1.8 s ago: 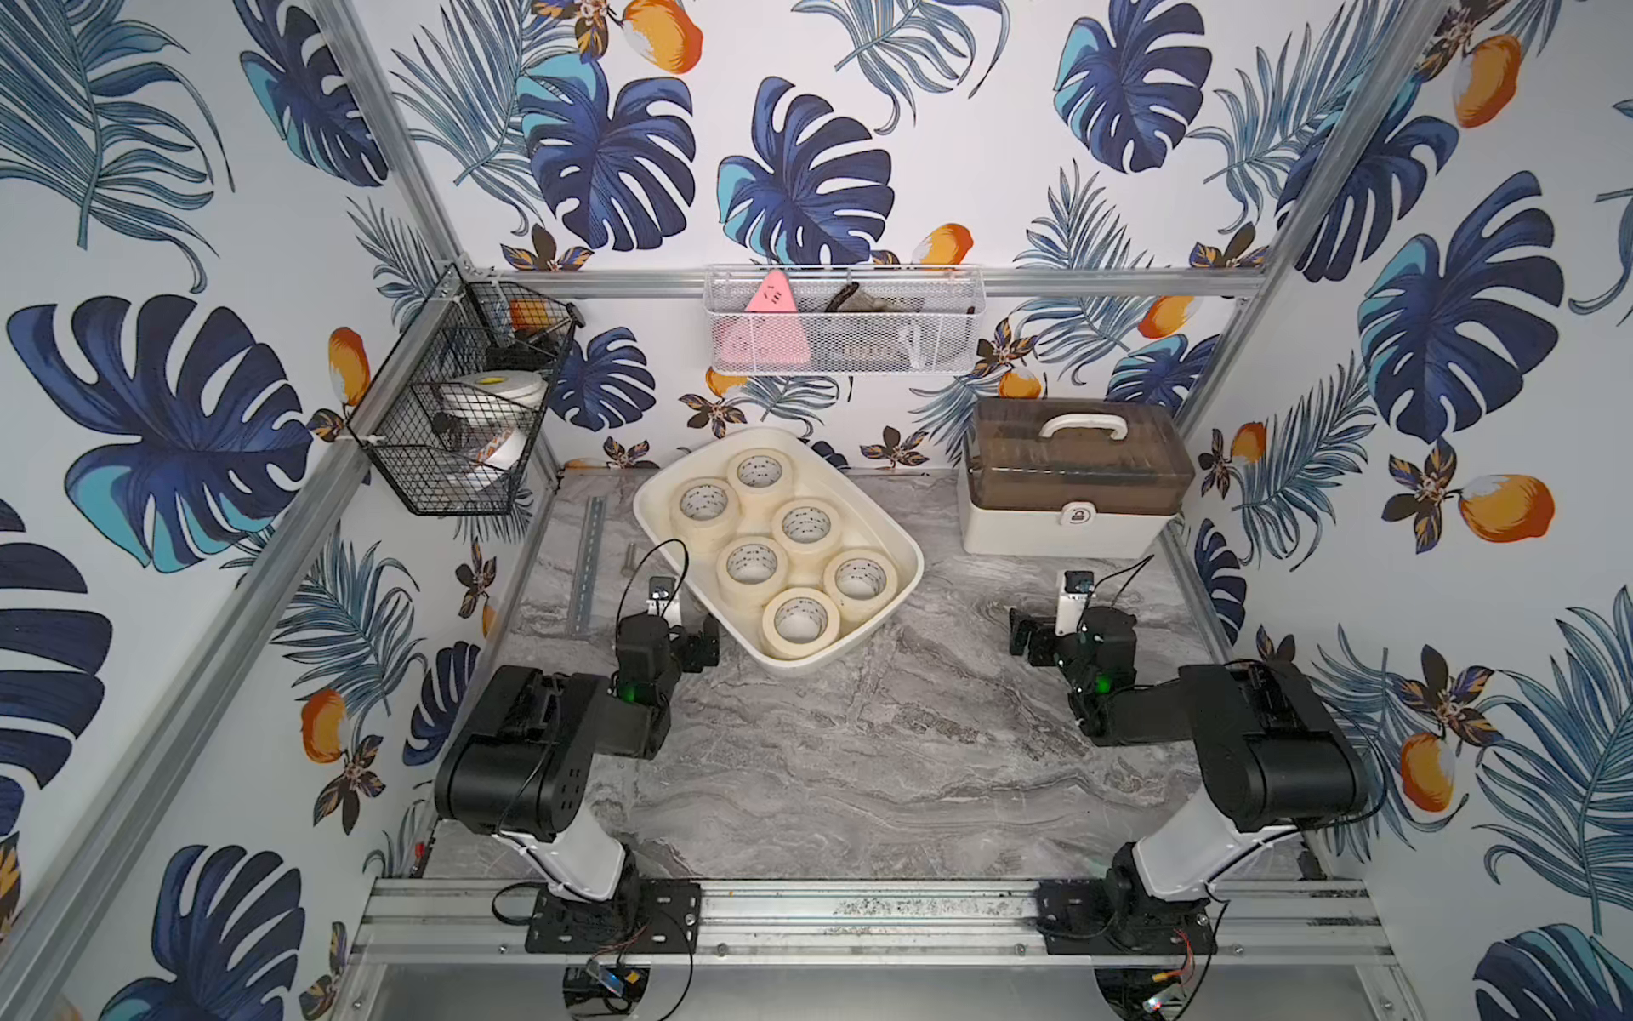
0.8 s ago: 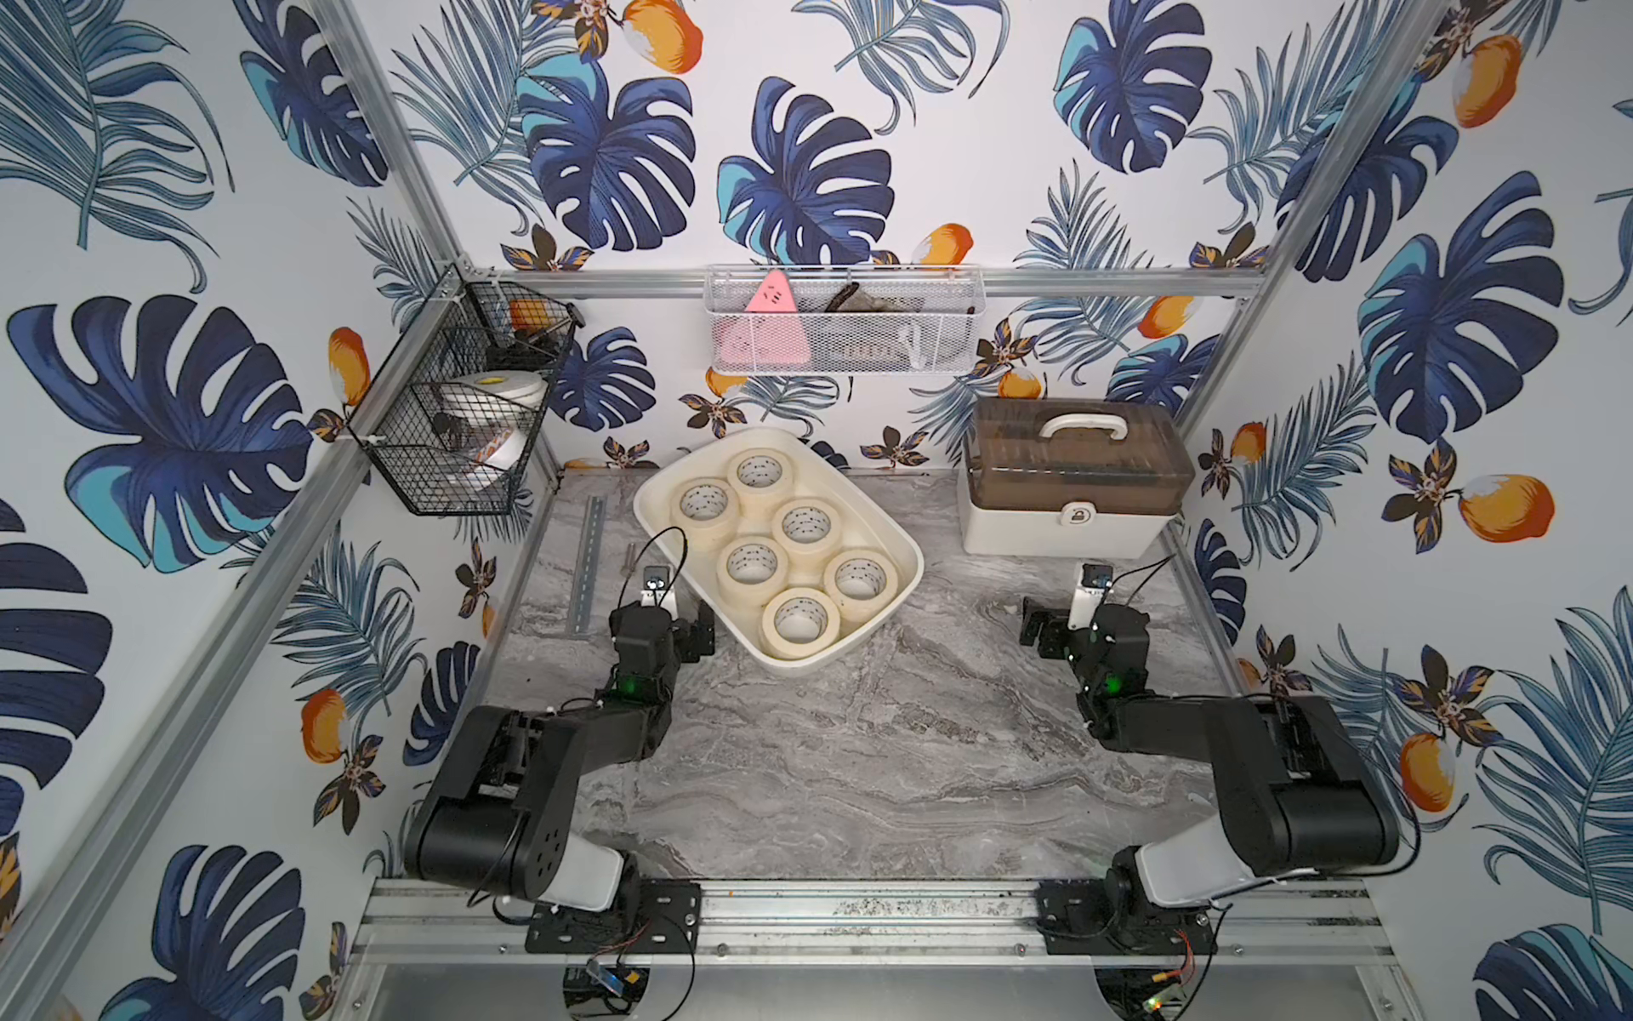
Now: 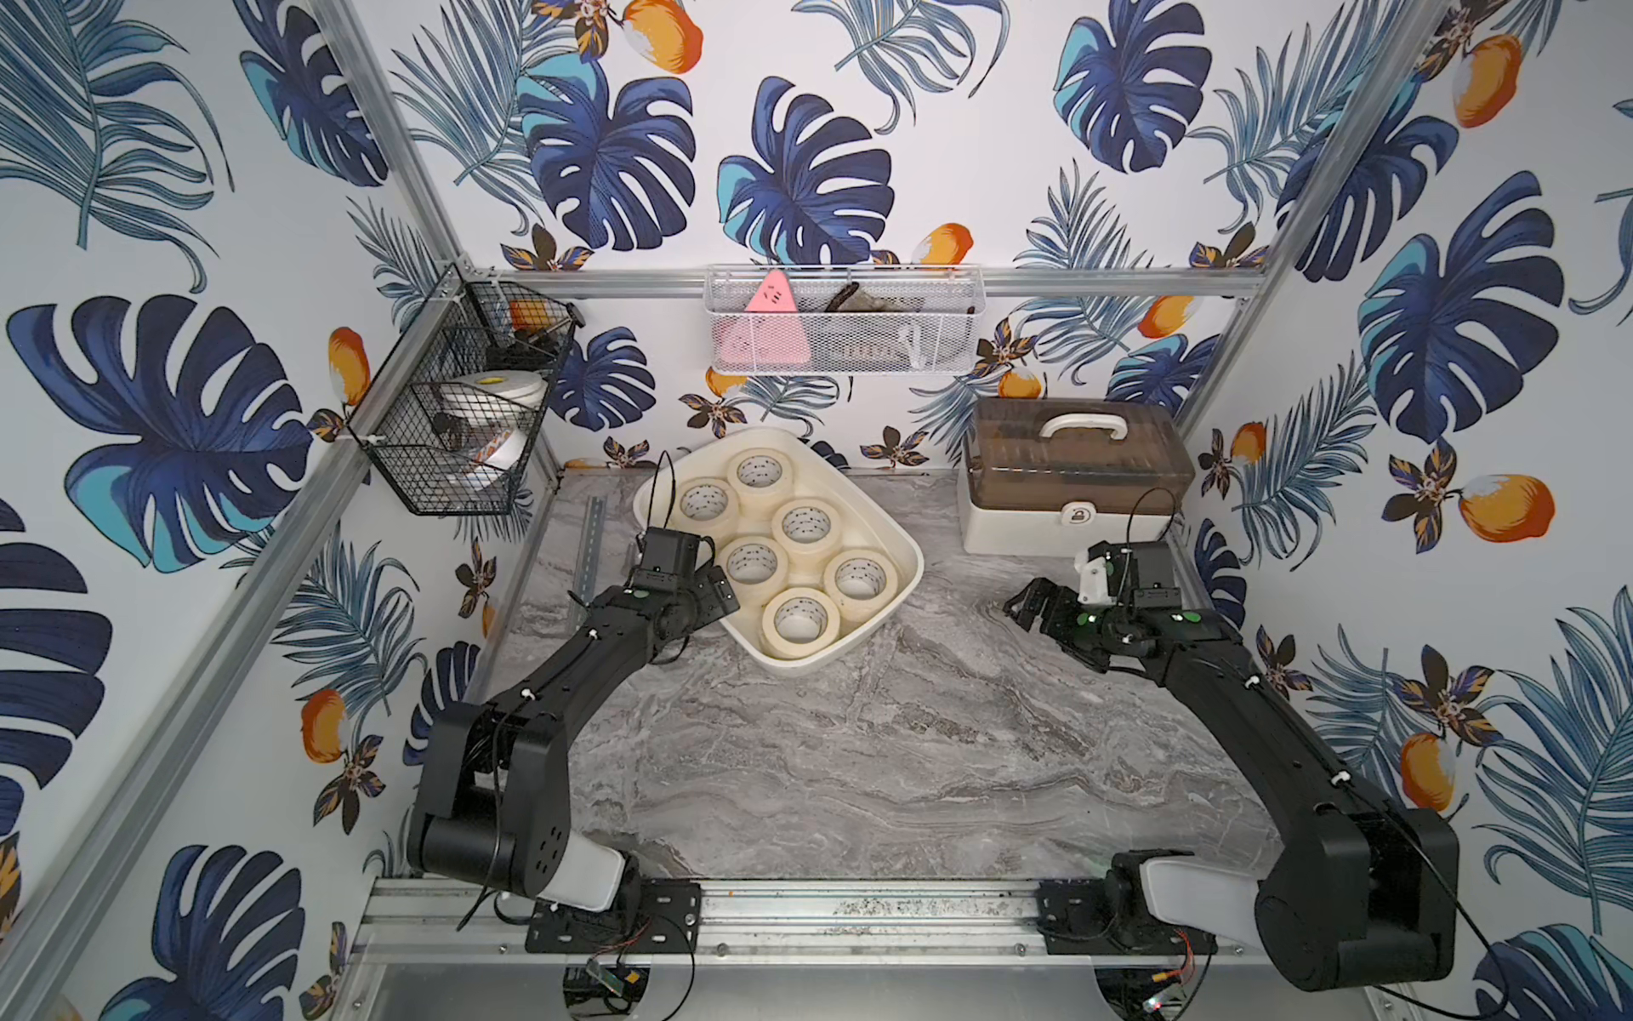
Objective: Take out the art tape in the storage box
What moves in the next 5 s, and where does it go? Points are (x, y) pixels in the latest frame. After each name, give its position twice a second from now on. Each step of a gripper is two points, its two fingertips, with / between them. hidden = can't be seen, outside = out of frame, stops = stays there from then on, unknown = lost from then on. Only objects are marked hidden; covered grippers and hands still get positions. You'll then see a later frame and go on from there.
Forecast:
cream plastic storage box: (778, 551) (778, 551) (796, 582) (849, 629) (890, 667) (887, 673) (881, 683) stops
beige masking tape roll: (702, 503) (702, 503) (730, 518) (795, 551) (848, 577) (847, 581) (839, 589) stops
beige masking tape roll: (758, 472) (758, 472) (793, 498) (866, 542) (924, 577) (923, 580) (915, 587) stops
beige masking tape roll: (750, 564) (750, 564) (760, 592) (804, 633) (840, 667) (839, 673) (831, 683) stops
beige masking tape roll: (806, 526) (806, 526) (824, 562) (879, 618) (924, 664) (923, 670) (915, 680) stops
robot's left gripper: (672, 618)/(725, 592) (701, 621)/(725, 608) (712, 632)/(719, 628) (746, 673)/(754, 670) (776, 690)/(784, 689) (772, 697)/(780, 696) (744, 694)/(779, 691) (725, 672)/(774, 670) (717, 659)/(771, 659) stops
robot's right gripper: (1006, 607)/(1055, 638) (988, 626)/(1040, 653) (988, 633)/(1043, 657) (994, 639)/(1048, 662) (991, 635)/(1044, 664) (938, 623)/(993, 656) (864, 617)/(912, 640) (849, 613)/(888, 632) (848, 604)/(879, 620) (851, 601)/(868, 610) (858, 589)/(869, 593)

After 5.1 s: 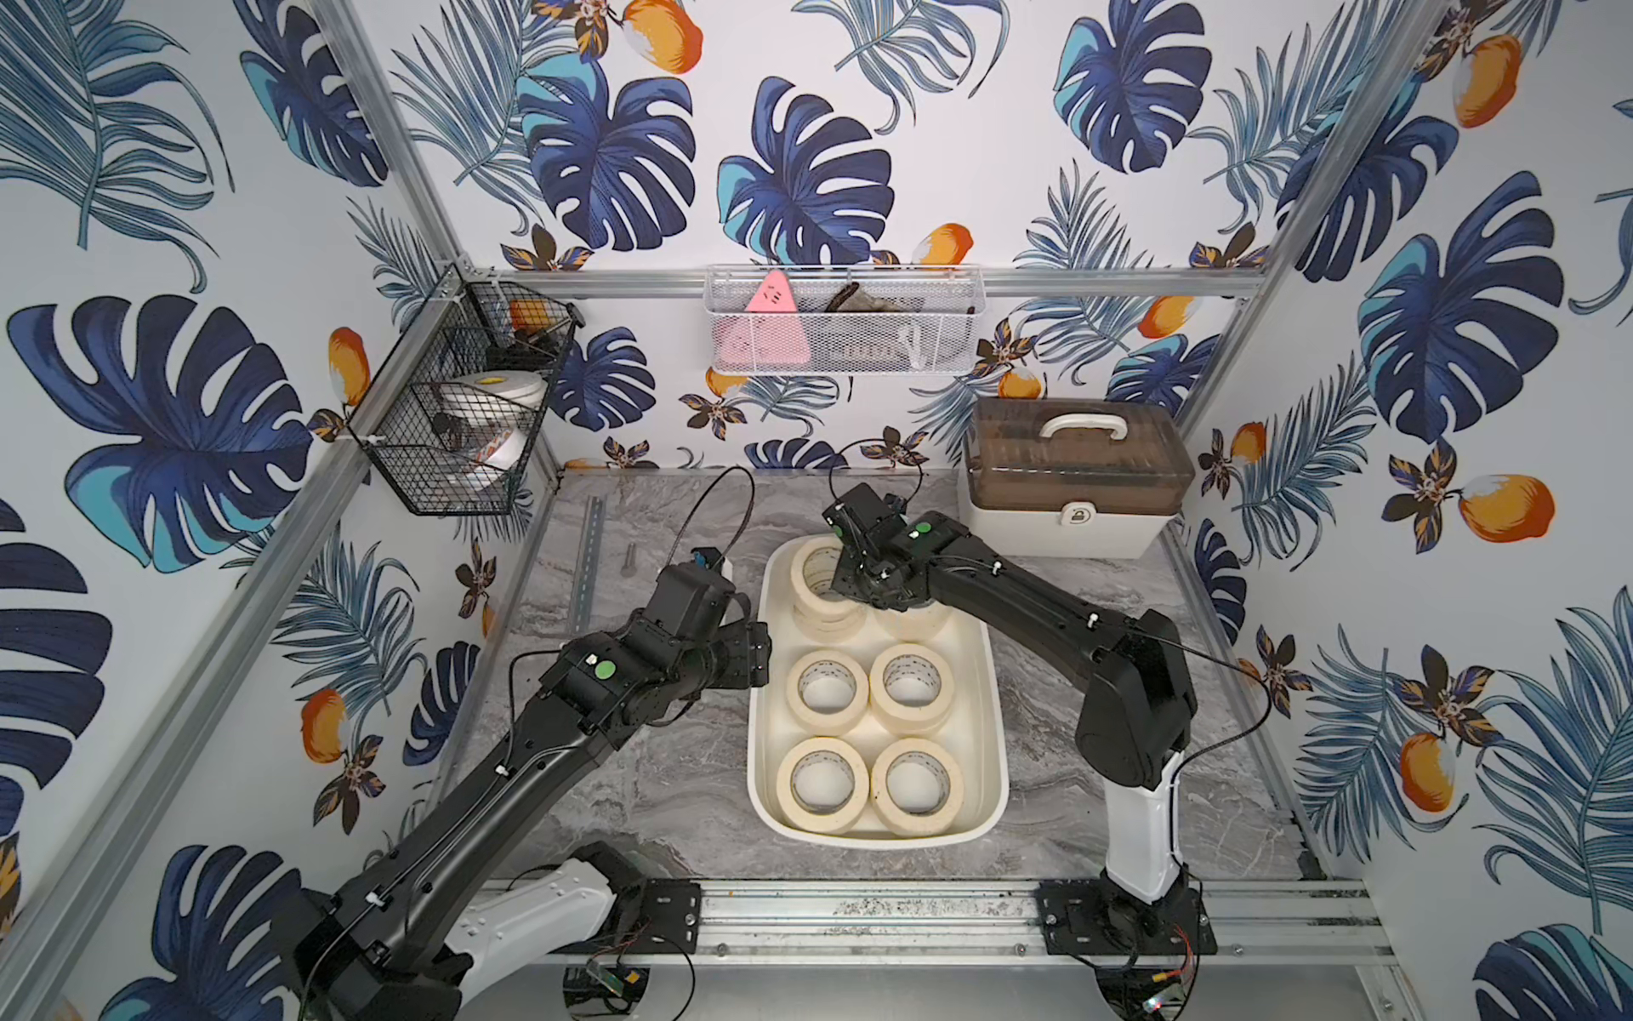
beige masking tape roll: (829, 577) (811, 586) (794, 606) (781, 599) (768, 591) (735, 593) (717, 599) (728, 607) stops
robot's left gripper: (715, 645)/(772, 646) (721, 624)/(772, 625) (723, 614)/(767, 613) (748, 610)/(759, 609) (737, 599)/(752, 597) (673, 587)/(686, 581) (680, 611)/(692, 605) (700, 617)/(711, 611) (686, 601)/(720, 585) (674, 589)/(734, 565) (683, 615)/(743, 593)
robot's right gripper: (853, 585)/(864, 588) (815, 605)/(828, 606) (813, 615)/(826, 615) (814, 614)/(827, 615) (803, 598)/(849, 600) (855, 587)/(901, 592) (911, 591)/(955, 602) (925, 599)/(968, 611) (928, 602)/(972, 615) (927, 602)/(969, 619) (920, 588)/(957, 604)

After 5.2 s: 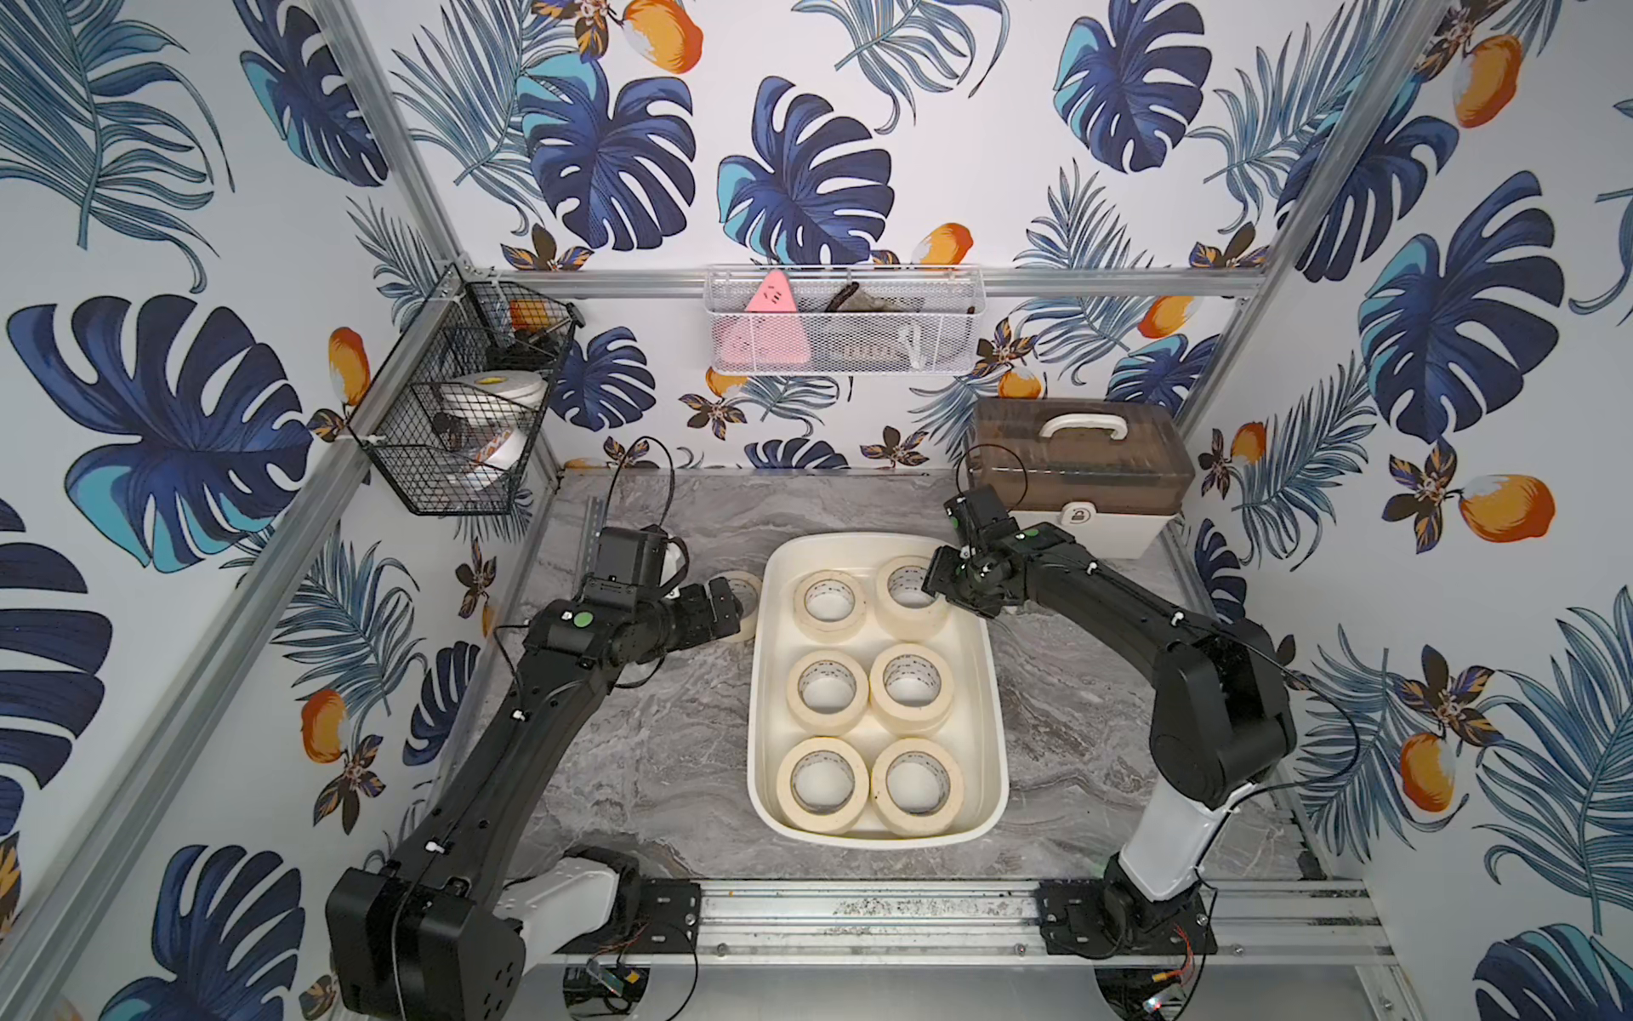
beige masking tape roll: (911, 590) (911, 590) (914, 577) (845, 585) (811, 613) (796, 623) (790, 625) (741, 596) (683, 573) (650, 603) (657, 606)
robot's left gripper: (680, 628)/(741, 607) (677, 634)/(739, 614) (674, 632)/(736, 613) (700, 607)/(762, 600) (734, 611)/(786, 612) (744, 617)/(778, 619) (748, 621)/(763, 622) (724, 572)/(740, 571) (637, 588)/(649, 580) (614, 623)/(625, 614) (629, 627)/(640, 618)
robot's right gripper: (926, 584)/(962, 599) (929, 591)/(955, 601) (933, 585)/(943, 588) (871, 583)/(884, 584) (834, 609)/(847, 608) (819, 617)/(832, 616) (807, 615)/(850, 611) (860, 600)/(907, 597) (901, 608)/(947, 608) (932, 617)/(977, 620) (937, 623)/(982, 627)

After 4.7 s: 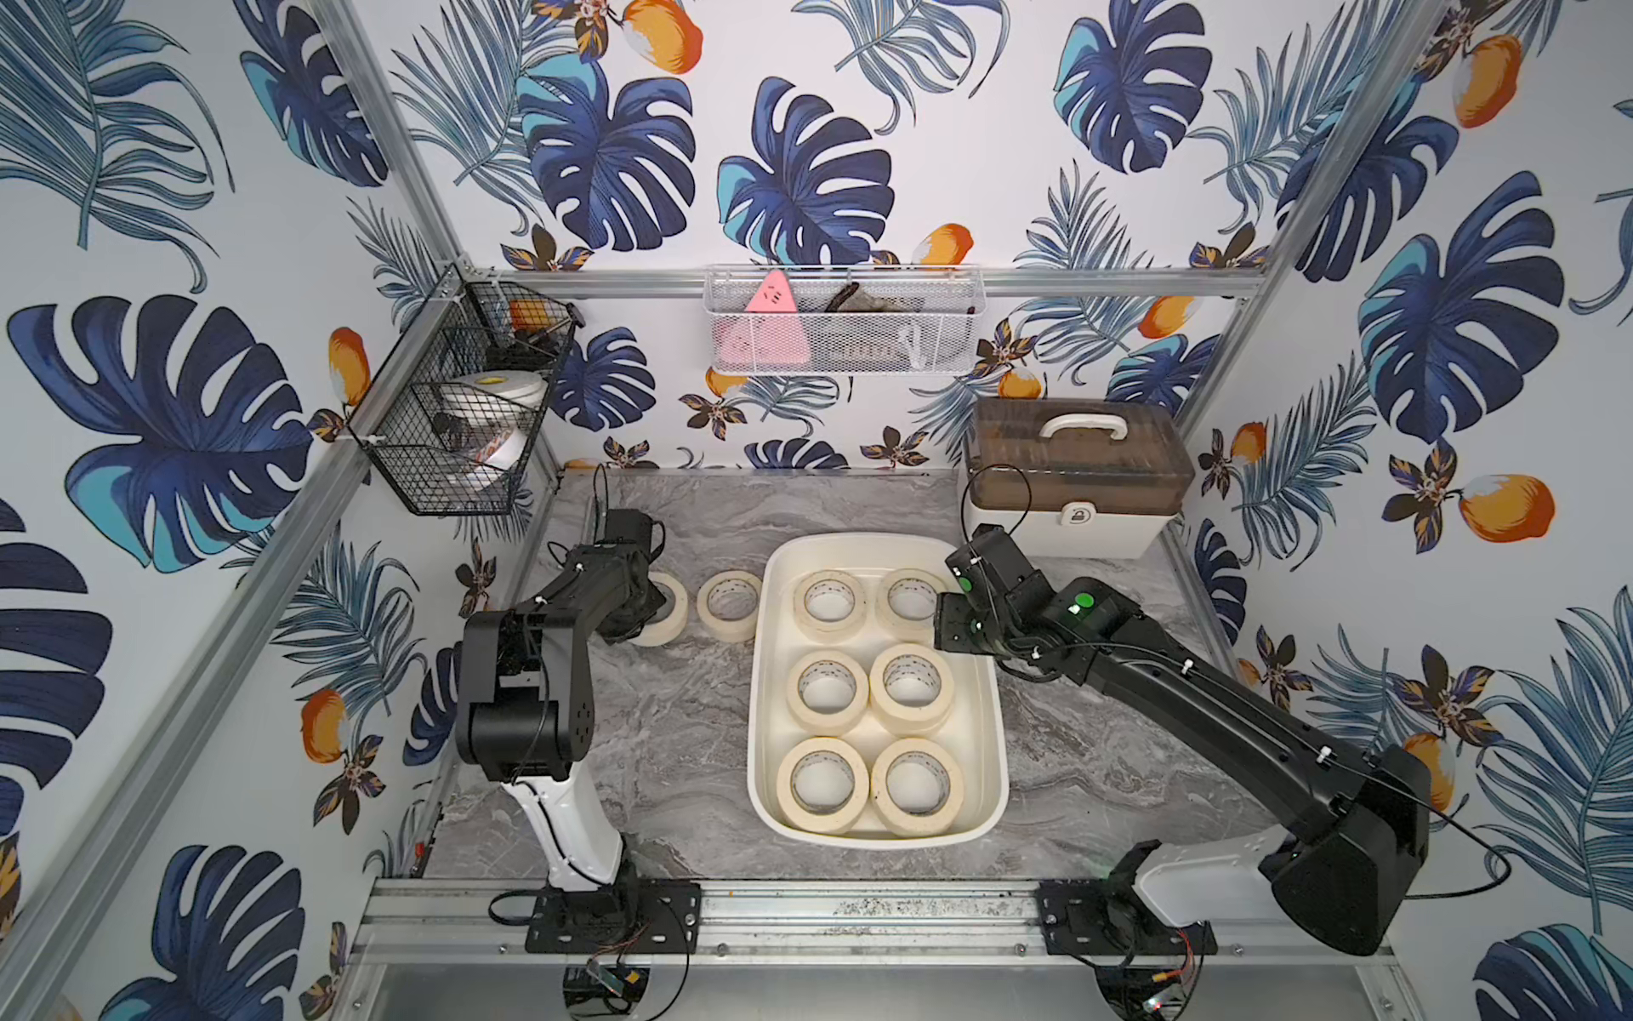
beige masking tape roll: (827, 689) (827, 689) (827, 689) (827, 689) (827, 689) (827, 689) (825, 683) (824, 665) (809, 641) (776, 639) (758, 651)
robot's left gripper: (619, 628)/(630, 619) (632, 622)/(643, 614) (625, 622)/(646, 605) (616, 604)/(660, 575) (684, 612)/(747, 592) (684, 637)/(749, 623) (683, 641)/(748, 630) (674, 636)/(741, 626) (673, 623)/(737, 615) (696, 632)/(759, 631) (702, 642)/(741, 643)
robot's right gripper: (936, 620)/(980, 623) (939, 626)/(983, 630) (933, 629)/(976, 634) (900, 630)/(940, 630) (838, 648)/(875, 639) (825, 674)/(859, 662) (837, 669)/(859, 661) (847, 656)/(859, 652) (843, 627)/(857, 625) (800, 632)/(814, 630) (783, 643)/(797, 641)

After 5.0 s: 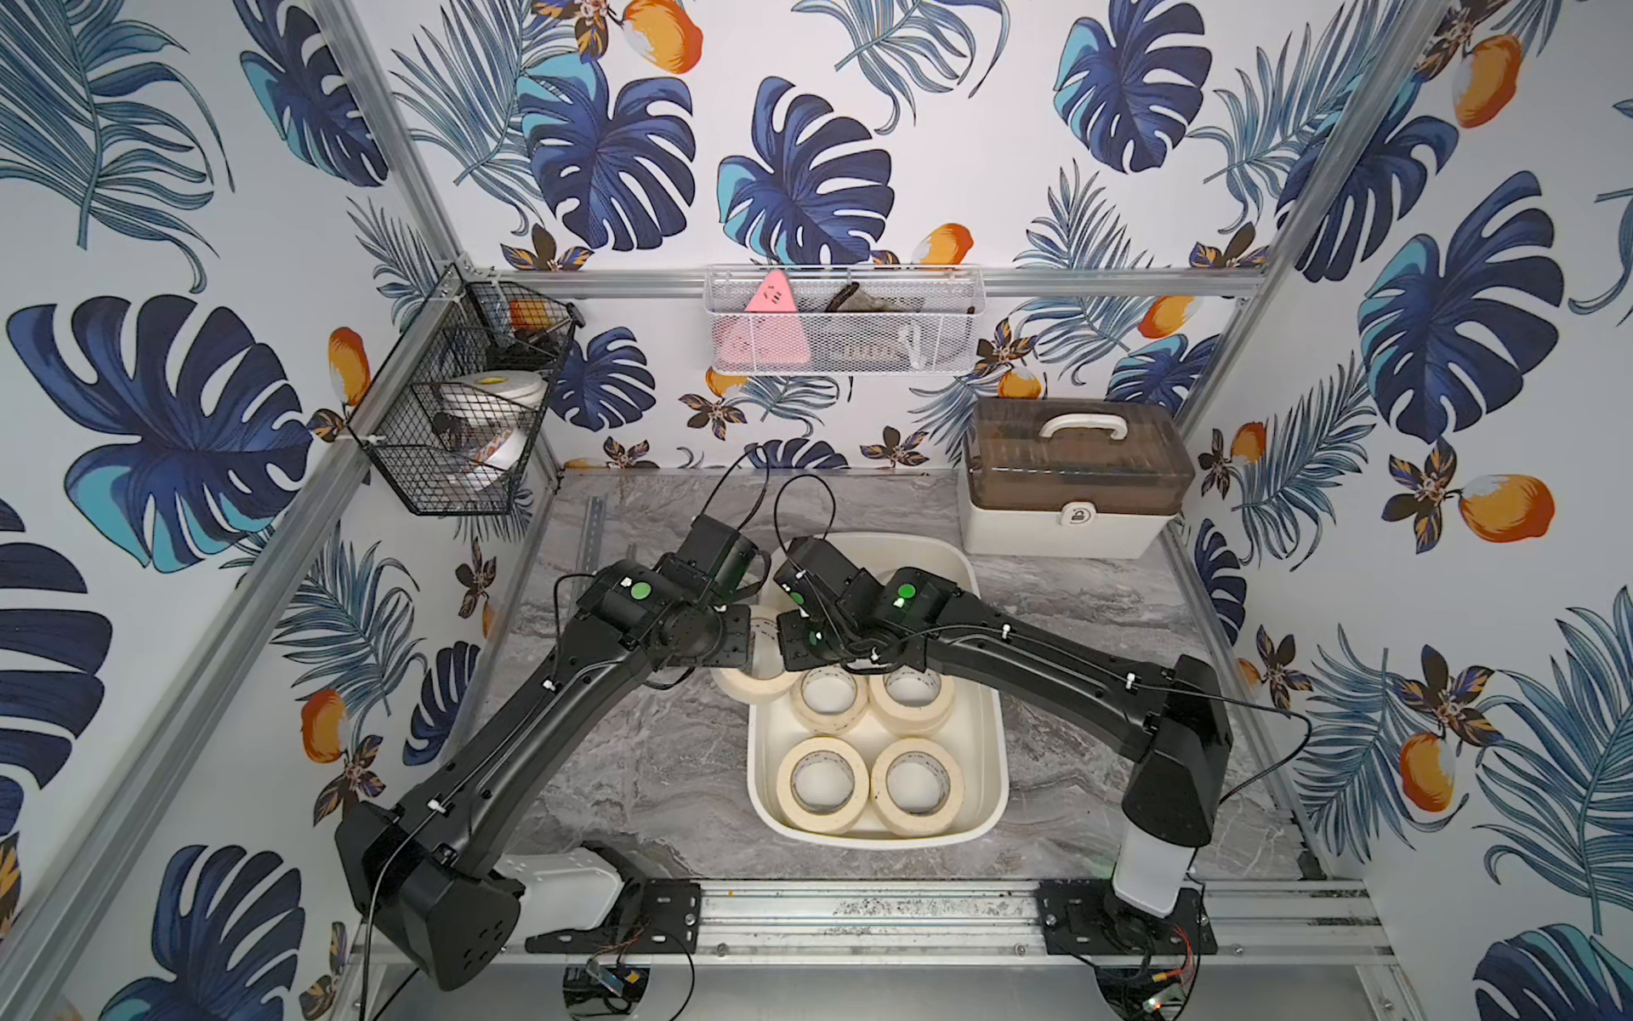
beige masking tape roll: (758, 651) (755, 648) (726, 652) (703, 662) (711, 683) (718, 678) stops
robot's left gripper: (702, 642)/(741, 643) (719, 645)/(733, 645) (692, 625)/(708, 623) (657, 677)/(671, 671) (673, 696)/(687, 690) (689, 689)/(702, 683) (688, 681)/(711, 669) (669, 655)/(710, 638) (650, 641)/(718, 620) stops
robot's right gripper: (783, 643)/(797, 641) (773, 641)/(806, 634) (790, 621)/(838, 611) (835, 618)/(886, 609) (887, 615)/(938, 612) (929, 617)/(978, 621) (933, 639)/(980, 644) (930, 659)/(976, 662) (927, 676)/(968, 677) (922, 675)/(956, 673) (929, 673)/(941, 672)

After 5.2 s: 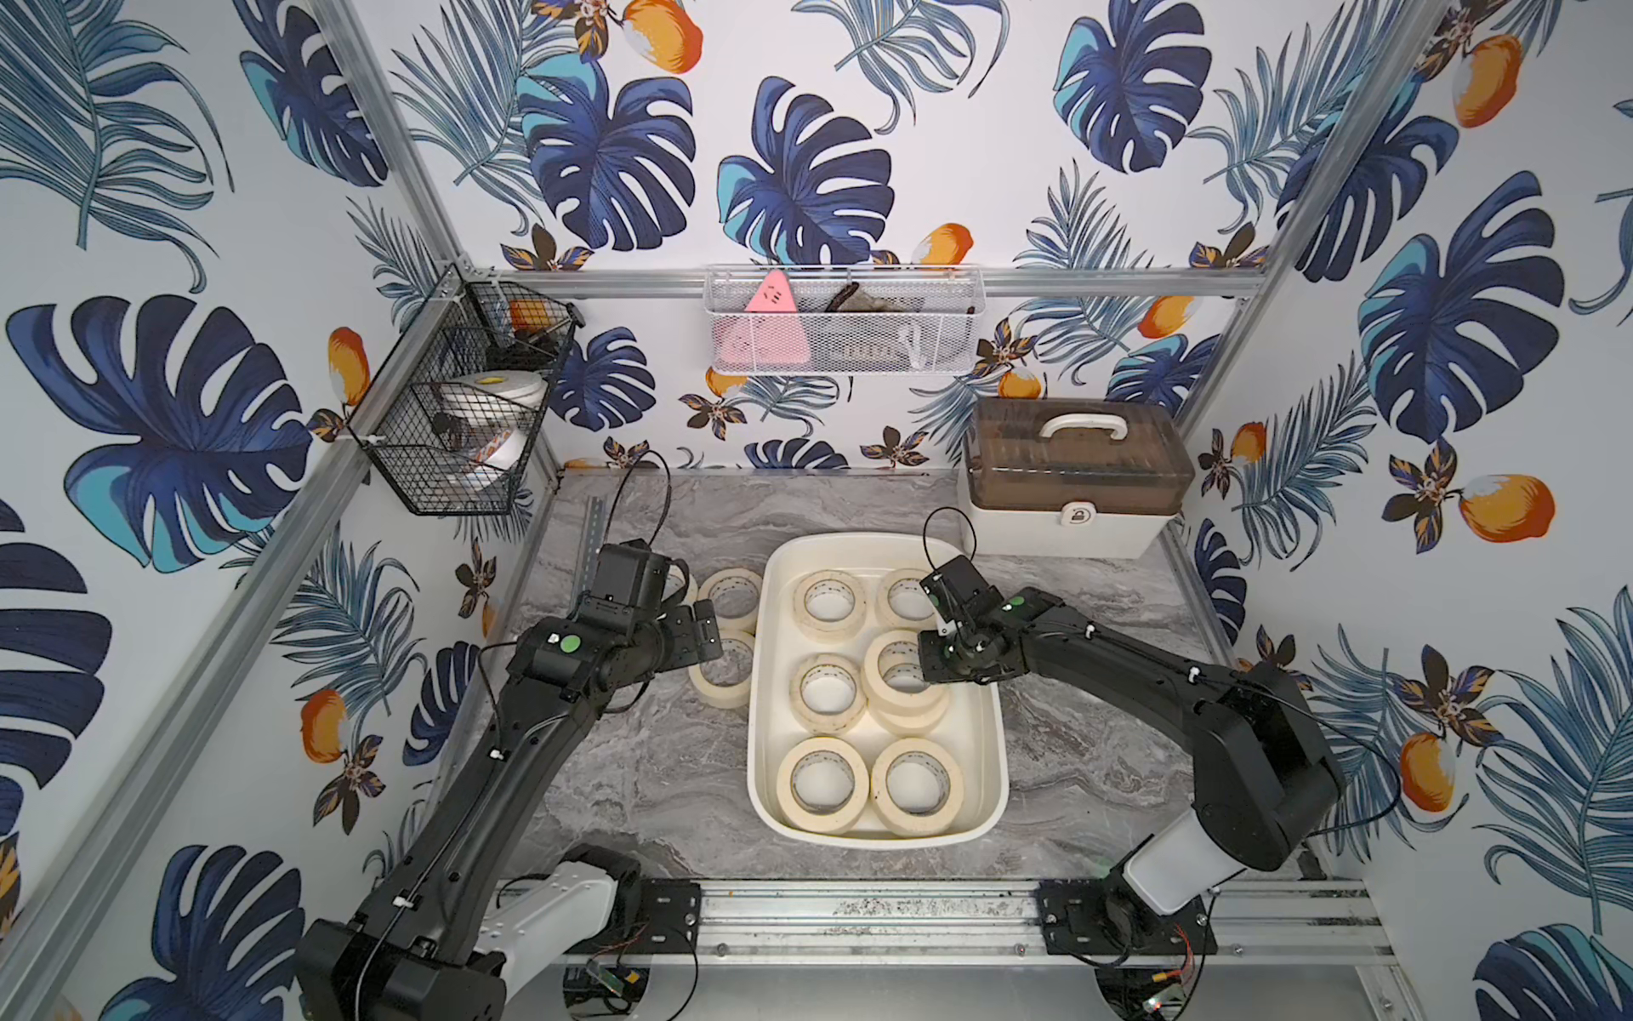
beige masking tape roll: (906, 671) (871, 644) (812, 645) (781, 655) (772, 660) (769, 661) (730, 663) (682, 666) (639, 669) (649, 674) (653, 671)
robot's left gripper: (643, 644)/(714, 628) (650, 628)/(717, 618) (687, 629)/(750, 632) (709, 646)/(763, 654) (726, 651)/(746, 653) (729, 653)/(744, 654) (704, 634)/(721, 633) (623, 647)/(637, 639) (600, 696)/(611, 685) (616, 699)/(626, 688) (623, 697)/(633, 686)
robot's right gripper: (927, 667)/(940, 666) (899, 629)/(912, 627) (832, 633)/(846, 629) (799, 643)/(813, 639) (794, 651)/(809, 647) (786, 647)/(822, 639) (810, 632)/(860, 622) (854, 631)/(902, 625) (874, 640)/(922, 636) (890, 647)/(937, 644) (882, 661)/(928, 656)

